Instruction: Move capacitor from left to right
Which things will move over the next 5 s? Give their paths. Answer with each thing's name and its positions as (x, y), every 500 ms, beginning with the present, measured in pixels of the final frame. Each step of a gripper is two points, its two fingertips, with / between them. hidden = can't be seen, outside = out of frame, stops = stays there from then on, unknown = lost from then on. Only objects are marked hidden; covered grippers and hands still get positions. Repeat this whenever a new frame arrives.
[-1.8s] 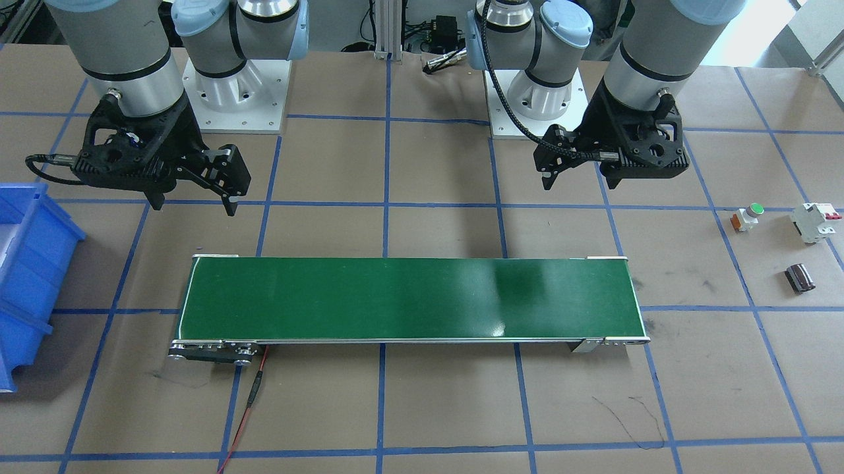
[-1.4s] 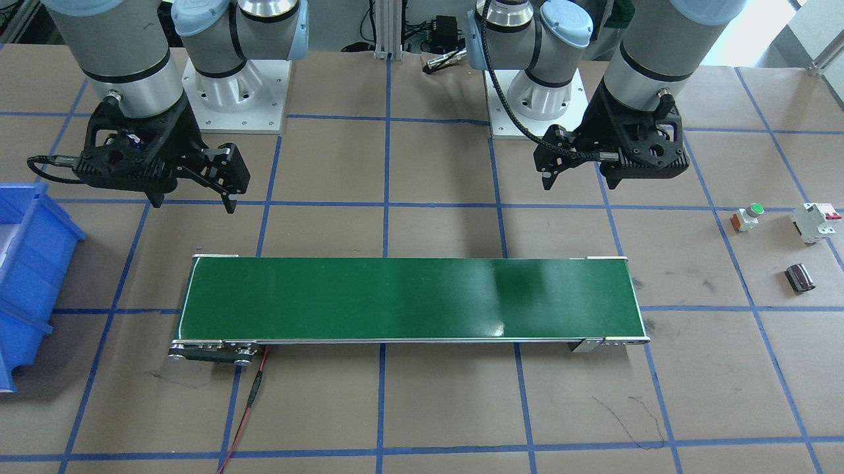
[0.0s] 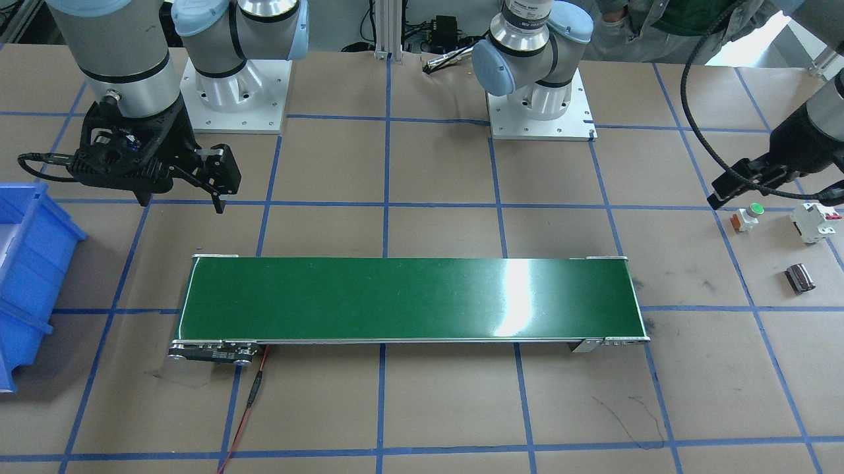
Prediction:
robot's left gripper: (759, 193)/(713, 206) (797, 215)/(755, 226) (805, 235)/(760, 233) (819, 239)/(774, 231) (838, 256)/(790, 247) (836, 267)/(789, 263) (828, 279)/(784, 274) (828, 286)/(783, 281) (825, 283)/(782, 279) (820, 280)/(779, 279) (818, 279)/(780, 280)
robot's right gripper: (220, 209)/(151, 202) (231, 209)/(164, 203) (239, 208)/(173, 205) (244, 208)/(178, 206) stops

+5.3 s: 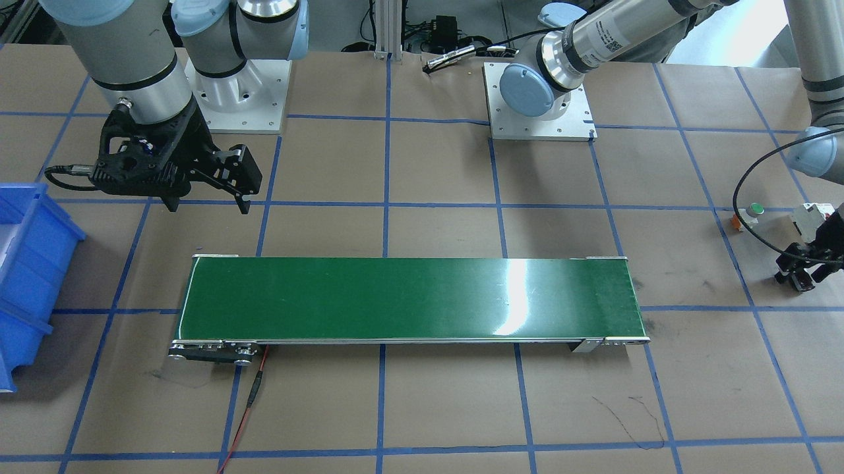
dark cylindrical capacitor: (799, 278) (799, 278) (799, 278) (806, 269) (814, 259) (776, 261) (702, 272) (654, 286) (612, 302) (574, 315) (570, 314)
robot's left gripper: (815, 279)/(780, 281) (815, 279)/(783, 280) (811, 278)/(793, 279) (807, 280)/(791, 280) (822, 262)/(807, 264) (799, 247)/(783, 249) (713, 263)/(697, 266) (626, 279)/(608, 282) (589, 300)/(572, 302) (579, 308)/(562, 310) (575, 307)/(558, 309)

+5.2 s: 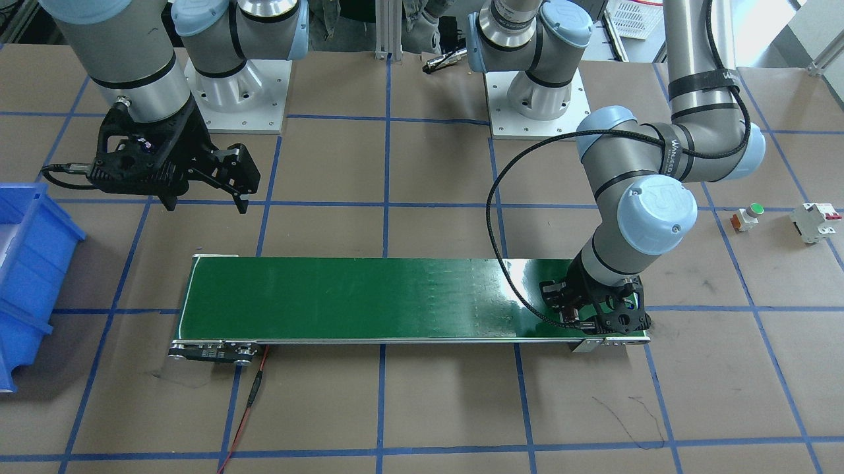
dark cylindrical capacitor: (568, 313) (566, 303) (549, 301) (528, 302) (507, 303) (488, 303) (469, 304) (450, 304) (431, 303) (411, 303) (390, 303)
robot's left gripper: (574, 306)/(557, 308) (570, 292)/(545, 295) (601, 260)/(551, 265) (656, 245)/(594, 252) (689, 222)/(621, 231) (682, 208)/(614, 215) (654, 210)/(589, 211) (662, 202)/(597, 205) (668, 192)/(602, 197) (662, 190)/(597, 194) (658, 192)/(593, 196)
robot's right gripper: (242, 209)/(177, 206) (242, 209)/(177, 206) (242, 209)/(177, 206) (242, 210)/(177, 207) (242, 212)/(177, 210) (245, 221)/(181, 222) (243, 227)/(185, 231) (241, 232)/(184, 236) (251, 271)/(198, 275) (267, 283)/(216, 287) (279, 283)/(232, 286)

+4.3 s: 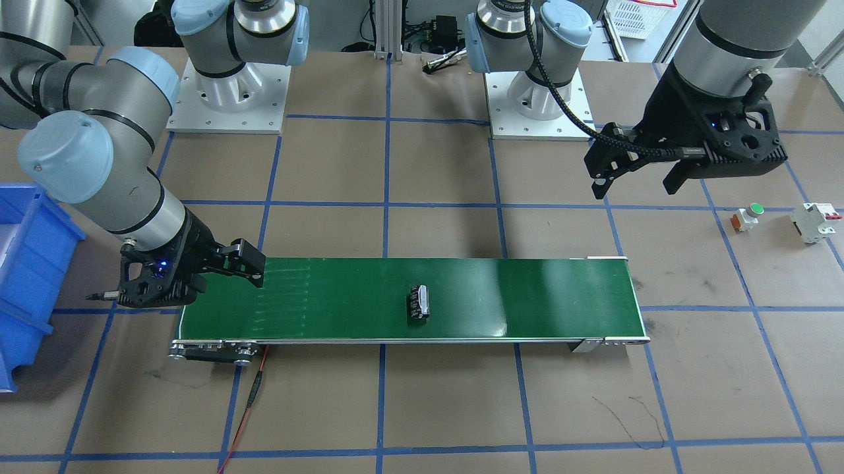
dark cylindrical capacitor: (419, 303) (398, 303) (377, 303) (356, 303) (337, 303) (318, 303) (297, 303) (275, 304) (261, 304) (243, 304) (192, 303)
robot's right gripper: (259, 282)/(207, 286) (277, 283)/(229, 287) (279, 283)/(232, 287) (278, 285)/(232, 287) (278, 285)/(232, 287) (278, 287)/(232, 290) (278, 297)/(232, 301) (279, 299)/(233, 302) (276, 297)/(234, 300) (265, 294)/(246, 294) (226, 294)/(207, 294)

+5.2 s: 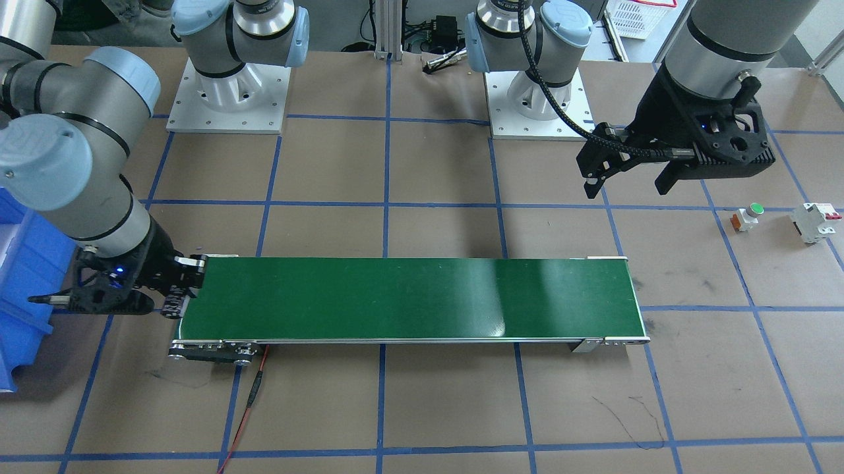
dark cylindrical capacitor: (174, 303) (58, 255) hidden hidden hidden hidden hidden hidden hidden hidden hidden
robot's right gripper: (196, 292)/(175, 292) (64, 258)/(39, 258) outside outside outside (1, 280)/outside outside outside outside outside (55, 205)/outside

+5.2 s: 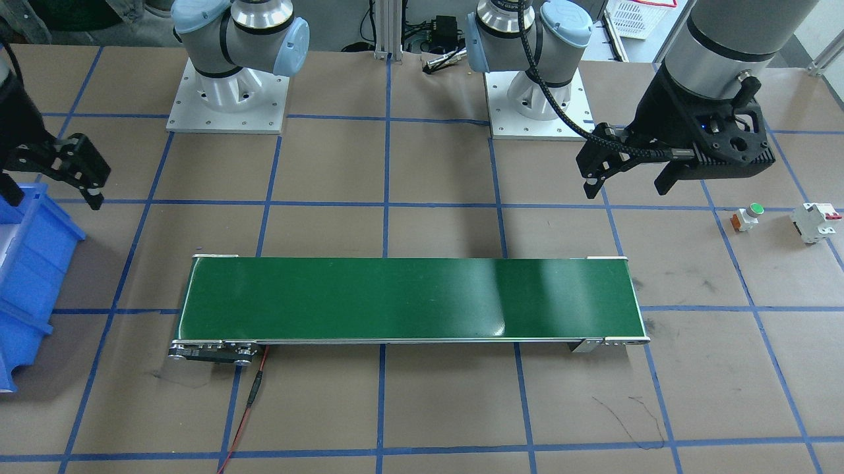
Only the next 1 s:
robot's right gripper: (97, 206)/(23, 202) (191, 203)/(122, 199) (236, 197)/(169, 193)

